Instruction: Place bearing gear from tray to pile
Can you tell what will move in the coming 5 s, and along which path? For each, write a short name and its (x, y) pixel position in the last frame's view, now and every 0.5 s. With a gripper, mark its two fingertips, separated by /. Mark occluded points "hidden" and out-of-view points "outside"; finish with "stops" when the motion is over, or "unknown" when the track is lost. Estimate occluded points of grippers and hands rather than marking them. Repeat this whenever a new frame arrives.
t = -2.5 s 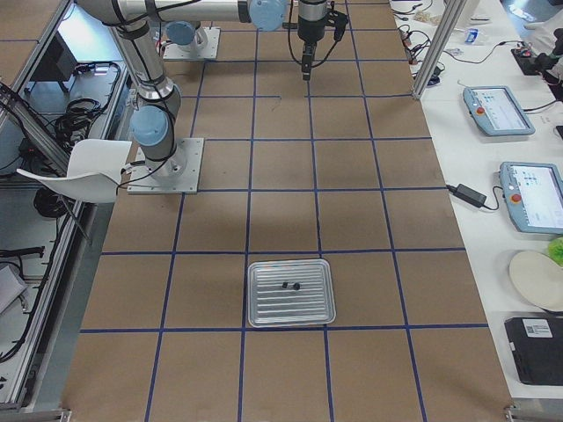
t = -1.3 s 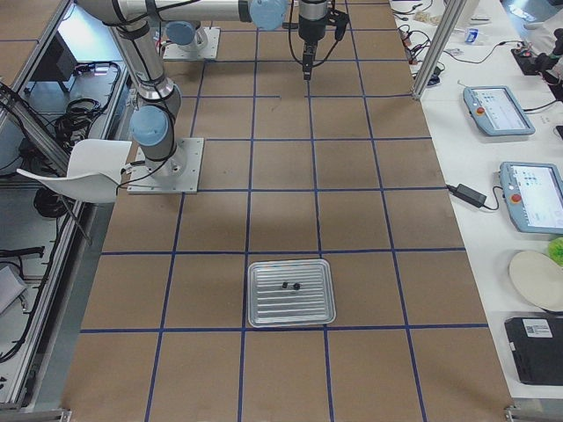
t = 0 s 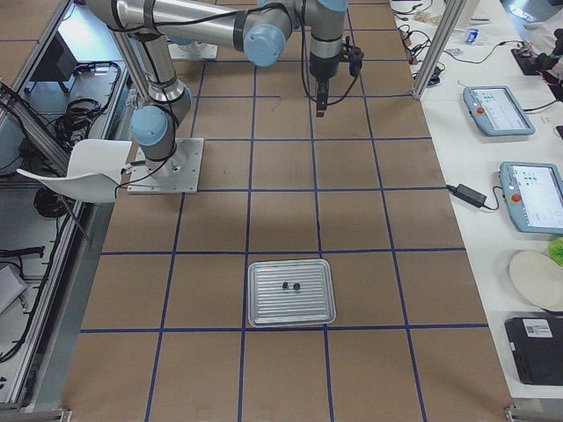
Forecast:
small black bearing gear: (285, 285) (285, 285) (285, 285) hidden hidden hidden hidden (289, 268) (303, 210) (317, 152) (312, 129)
robot's right gripper: (320, 95)/(320, 115) (312, 171)/(312, 196) (300, 241)/(300, 269) (288, 268)/(287, 293) (284, 272)/(281, 295) (284, 274)/(282, 294) (283, 281)/(283, 289) (284, 277)/(284, 284) (298, 227)/(299, 234) (317, 153)/(318, 159) (311, 97)/(311, 102)

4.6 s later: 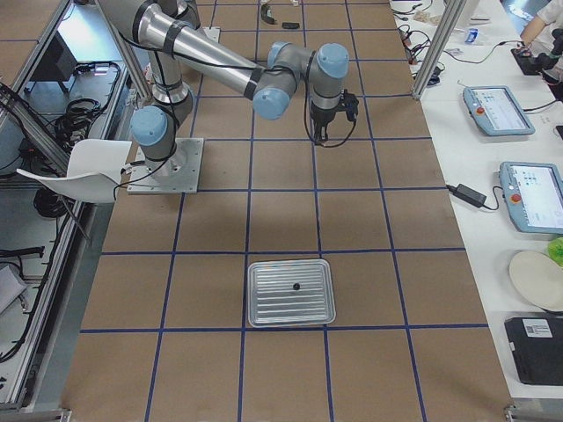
small black bearing gear: (319, 142) (310, 126) (302, 110) (293, 94) hidden hidden (289, 93) (289, 93) (289, 93) (289, 93) (294, 82)
robot's left gripper: outside outside outside outside/(284, 2) outside/(289, 9) (292, 18)/(292, 30) (296, 47)/(295, 59) (297, 70)/(296, 81) (294, 82)/(292, 94) (292, 87)/(290, 95) (290, 90)/(289, 95)
robot's right gripper: (317, 141)/(318, 146) (309, 91)/(309, 96) (293, 85)/(292, 89) (294, 86)/(292, 91) (310, 80)/(307, 95) (327, 104)/(327, 123) (320, 169)/(324, 192) (296, 240)/(303, 266) (288, 269)/(293, 296) (292, 275)/(294, 302) (294, 274)/(295, 300)

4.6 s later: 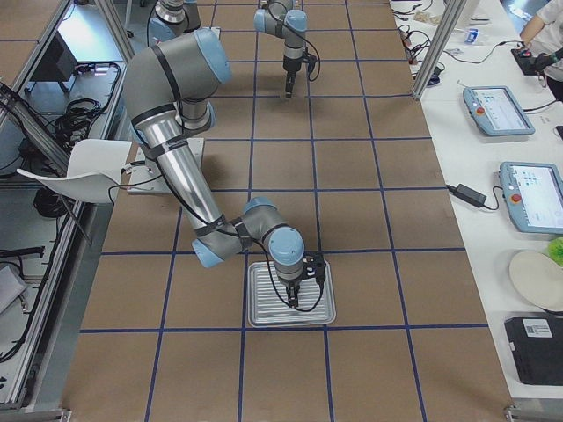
small black bearing gear: (289, 93) (295, 79) (301, 65) (306, 55) hidden hidden hidden hidden hidden hidden hidden
small black bearing gear: hidden hidden hidden (299, 281) (308, 244) (317, 207) (317, 160) (305, 102) (299, 88) (295, 87) (290, 85)
robot's left gripper: (291, 87)/(290, 95) (290, 90)/(289, 94) (294, 81)/(293, 84) (310, 42)/(309, 45) (314, 12)/(313, 15) outside/(306, 1) outside (294, 4)/(293, 7) (293, 11)/(292, 13) (290, 14)/(289, 16) (288, 13)/(287, 16)
robot's right gripper: (292, 275)/(294, 301) (294, 274)/(296, 299) (296, 274)/(298, 298) (297, 279)/(298, 294) (296, 283)/(297, 290) (312, 231)/(313, 238) (317, 151)/(317, 157) (306, 94)/(305, 98) (299, 78)/(296, 81) (294, 81)/(290, 84) (301, 74)/(289, 85)

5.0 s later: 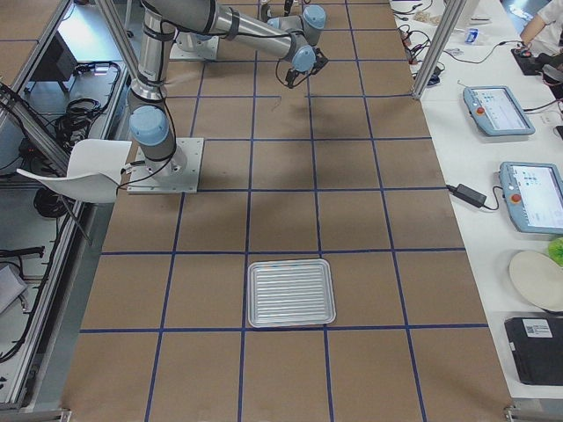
robot's left gripper: (288, 13)/(287, 16) (293, 8)/(290, 14) (311, 8)/(309, 16) (315, 30)/(314, 41) (309, 48)/(306, 60) (301, 64)/(297, 76) (294, 74)/(290, 85) (292, 78)/(289, 87) (292, 80)/(289, 88) (292, 82)/(291, 85) (302, 70)/(301, 73)
robot's right gripper: (301, 74)/(290, 85) (323, 55)/(314, 71) (322, 37)/(317, 54) (316, 36)/(316, 52) (319, 43)/(320, 59) (320, 44)/(321, 61) (312, 47)/(312, 65) stops

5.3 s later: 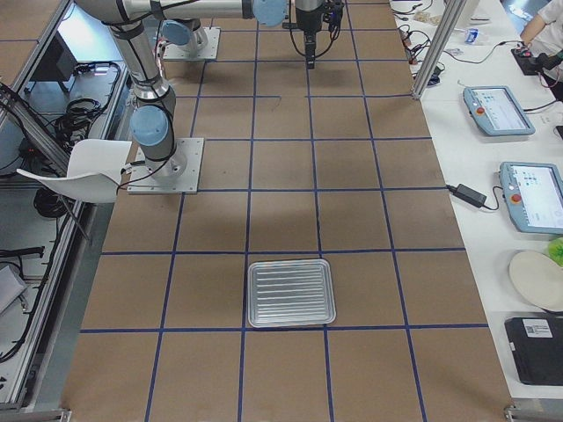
robot's left gripper: (310, 55)/(309, 58) (314, 24)/(313, 26) (303, 6)/(302, 8) (293, 5)/(292, 7) (291, 8)/(290, 10) (290, 11)/(289, 12) (288, 10)/(287, 12) (288, 7)/(286, 12) outside/(292, 5) outside outside

